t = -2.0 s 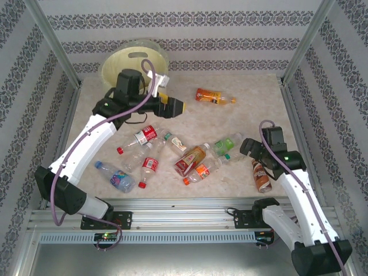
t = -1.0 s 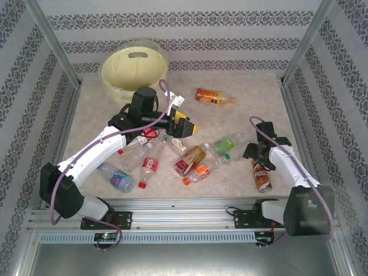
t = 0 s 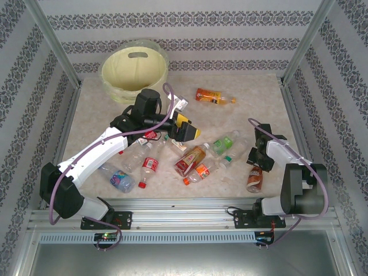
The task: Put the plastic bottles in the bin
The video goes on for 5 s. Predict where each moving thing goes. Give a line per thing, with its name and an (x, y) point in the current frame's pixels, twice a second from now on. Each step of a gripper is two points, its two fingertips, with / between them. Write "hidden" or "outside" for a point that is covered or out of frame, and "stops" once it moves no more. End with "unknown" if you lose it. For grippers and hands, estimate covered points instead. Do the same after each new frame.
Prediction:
brown Nescafe bottle: (256, 175) (254, 175) (252, 167) (238, 149) (216, 132) (210, 125) (204, 117) (198, 110) (174, 76) (151, 60) (141, 62)
robot's left gripper: (191, 123)/(200, 133) (191, 124)/(200, 133) (192, 125)/(201, 134) (194, 126)/(203, 134) (203, 132)/(210, 138) (208, 137)/(212, 142) (208, 137)/(211, 141) (197, 124)/(201, 129) (169, 89)/(179, 94) (140, 72)/(151, 75) (134, 81)/(146, 83)
robot's right gripper: (253, 163)/(263, 168) (253, 164)/(263, 168) (255, 158)/(261, 162) (239, 132)/(245, 135) (215, 115)/(220, 117) (210, 108)/(215, 110) (209, 107)/(220, 112) (217, 123)/(232, 121) (220, 124)/(237, 116) (218, 123)/(235, 114) (216, 123)/(234, 116)

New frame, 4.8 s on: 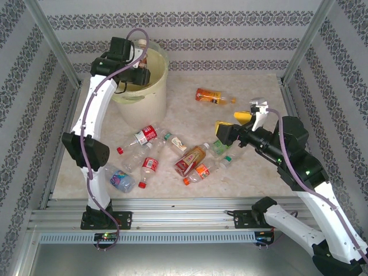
clear bottle with green neck band: (235, 153) (235, 153) (235, 153) (235, 153) (235, 153) (235, 153) (235, 153) (235, 152) (235, 152) (232, 142) (214, 132)
robot's left gripper: (135, 75)/(146, 78) (129, 80)/(149, 82) (124, 73)/(145, 73) (131, 79)/(151, 81) (170, 113)/(189, 121) (185, 137)/(200, 147) (188, 138)/(202, 150) (187, 138)/(201, 152) (186, 136)/(200, 149) (188, 136)/(203, 147) (191, 136)/(205, 145)
robot's right gripper: (216, 123)/(233, 115) (216, 123)/(235, 117) (223, 120)/(243, 121) (233, 127)/(255, 133) (240, 137)/(260, 148) (237, 139)/(254, 151) (236, 142)/(249, 152) (235, 142)/(247, 152) (235, 142)/(245, 150) (235, 130)/(245, 136) (216, 117)/(224, 122)

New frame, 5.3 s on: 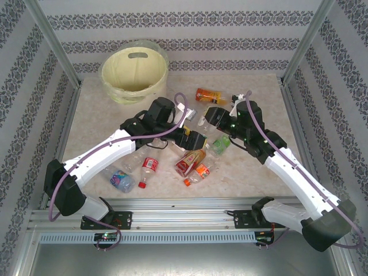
clear bottle with green neck band: (202, 125) (193, 124) (191, 123) (189, 122) (183, 116) (166, 91) (148, 70) (139, 67) hidden hidden hidden
robot's left gripper: (193, 134)/(206, 142) (190, 130)/(203, 137) (192, 130)/(200, 134) (192, 130)/(199, 134) (185, 124)/(193, 128) (163, 91)/(174, 95) (141, 68)/(154, 71) (130, 72)/(142, 74) (132, 80)/(145, 82) (129, 80)/(148, 82) (125, 69)/(147, 70)
robot's right gripper: (207, 113)/(215, 117) (195, 113)/(202, 117) (190, 113)/(198, 116) (190, 112)/(202, 117) (208, 120)/(221, 123) (213, 130)/(229, 129) (214, 134)/(230, 131) (215, 135)/(232, 132) (215, 139)/(233, 136) (216, 139)/(234, 138) (221, 137)/(240, 140)

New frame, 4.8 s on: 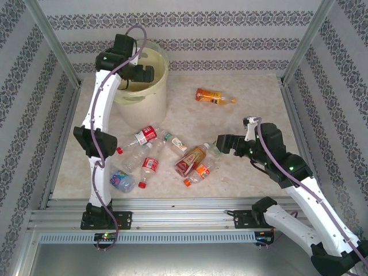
green-label bottle: (222, 143) (222, 143) (222, 143) (222, 143) (222, 143) (222, 143) (222, 140) (224, 132) (219, 121) (208, 113) (204, 111)
robot's left gripper: (127, 76)/(148, 77) (134, 73)/(156, 75) (171, 105)/(189, 115) (183, 115)/(199, 127) (185, 116)/(201, 129) (186, 117)/(202, 131) (187, 118)/(203, 132) (188, 119)/(204, 133) (191, 123)/(206, 134) (194, 123)/(207, 130) (198, 124)/(206, 127)
robot's right gripper: (219, 138)/(238, 139) (223, 138)/(242, 145) (224, 139)/(243, 147) (225, 133)/(243, 143) (220, 134)/(236, 144) (218, 136)/(232, 146) (217, 134)/(229, 142) (220, 130)/(230, 136) (217, 110)/(227, 116) (204, 104)/(213, 109) (200, 101)/(208, 105)

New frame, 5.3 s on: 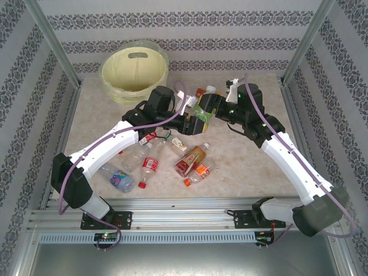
green-label bottle: (204, 110) (201, 108) (196, 97) (182, 79) (156, 60) (143, 57) hidden hidden (134, 85) stops
robot's left gripper: (199, 124)/(206, 127) (197, 122)/(204, 125) (195, 120)/(202, 123) (179, 87)/(188, 91) (146, 74)/(158, 77) (137, 75)/(148, 77) (129, 82)/(143, 83) (127, 78)/(148, 79) (132, 75)/(153, 78) (152, 108)/(168, 116) (155, 116)/(170, 124)
robot's right gripper: (199, 101)/(209, 106) (204, 110)/(216, 116) (213, 126)/(226, 126) (227, 124)/(243, 112) (229, 120)/(246, 105) (227, 122)/(244, 108) (223, 122)/(239, 110) (220, 122)/(237, 111) (218, 123)/(234, 117) (222, 136)/(238, 141) (224, 147)/(239, 156)

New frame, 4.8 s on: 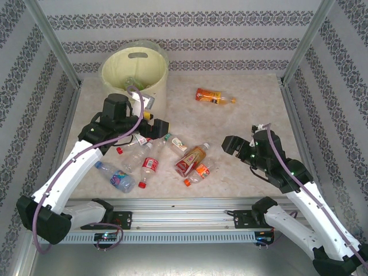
clear bottle with orange cap and label: (202, 171) (202, 171) (202, 171) (202, 171) (202, 171) (202, 171) (202, 171) (202, 171) (202, 171) (205, 164) (209, 154)
robot's left gripper: (154, 116)/(169, 125) (158, 116)/(172, 126) (160, 118)/(175, 128) (160, 118)/(175, 127) (160, 118)/(175, 127) (161, 117)/(175, 127) (164, 120)/(177, 128) (170, 125)/(183, 135) (172, 128)/(184, 138) (176, 132)/(189, 142) (188, 147)/(202, 158)
robot's right gripper: (225, 142)/(240, 150) (219, 153)/(233, 162) (216, 153)/(230, 163) (212, 159)/(224, 168) (215, 160)/(228, 169) (215, 162)/(228, 172) (207, 158)/(219, 168) (204, 161)/(216, 170) (203, 162)/(214, 171) (206, 159)/(214, 165) (213, 142)/(221, 146)

